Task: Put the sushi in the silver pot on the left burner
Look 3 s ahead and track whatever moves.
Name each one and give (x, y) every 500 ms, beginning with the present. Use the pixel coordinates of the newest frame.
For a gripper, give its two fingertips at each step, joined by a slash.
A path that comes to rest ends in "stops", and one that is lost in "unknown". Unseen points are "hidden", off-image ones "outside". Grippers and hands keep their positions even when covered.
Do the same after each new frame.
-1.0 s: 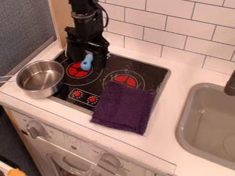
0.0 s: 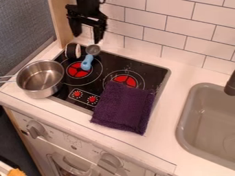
black and white sushi roll: (73, 51) (73, 51) (72, 51) (65, 41) (60, 25) (39, 49) (42, 76)
black robot gripper: (76, 36)/(97, 43) (58, 36)/(79, 41) (57, 51)/(77, 57) (56, 49)/(74, 52) (53, 35)/(67, 37) (32, 59)/(46, 62) (23, 63)/(46, 69)

